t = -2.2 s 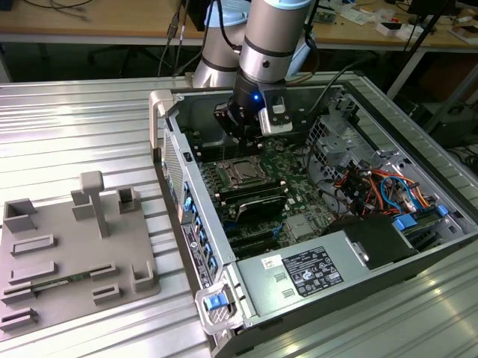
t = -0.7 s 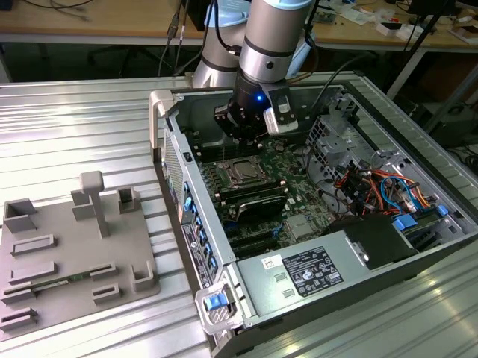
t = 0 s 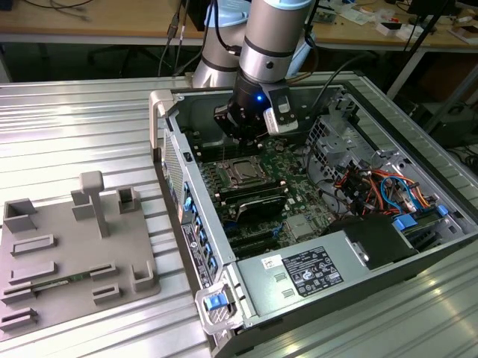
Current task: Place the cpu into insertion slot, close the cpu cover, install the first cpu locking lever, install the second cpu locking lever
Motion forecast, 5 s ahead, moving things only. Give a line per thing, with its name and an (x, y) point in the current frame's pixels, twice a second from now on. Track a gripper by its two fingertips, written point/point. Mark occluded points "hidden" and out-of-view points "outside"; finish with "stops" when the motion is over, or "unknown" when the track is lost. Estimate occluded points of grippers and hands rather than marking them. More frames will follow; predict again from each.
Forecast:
gripper: (242, 148)/(242, 148) (242, 148)/(242, 148) (242, 148)/(241, 148) (238, 149)/(237, 149) (237, 150)/(236, 150) (232, 151)/(232, 151) (227, 152)/(227, 152) (225, 150)/(225, 150) (224, 146)/(223, 146) stops

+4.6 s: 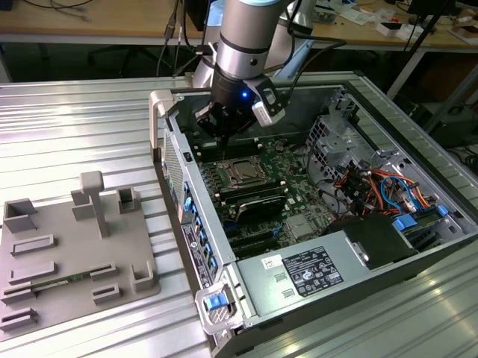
metal CPU locking lever: (224, 149) (226, 149) (230, 150) (236, 152) (237, 152) stops
gripper: (224, 145)/(224, 145) (226, 144)/(226, 145) (229, 144)/(228, 145) (230, 145)/(230, 145) (231, 146)/(231, 146) (232, 147)/(231, 147) (234, 147)/(233, 147) (237, 147)/(236, 147) (240, 146)/(240, 146) (243, 146)/(243, 146) (244, 147)/(244, 147)

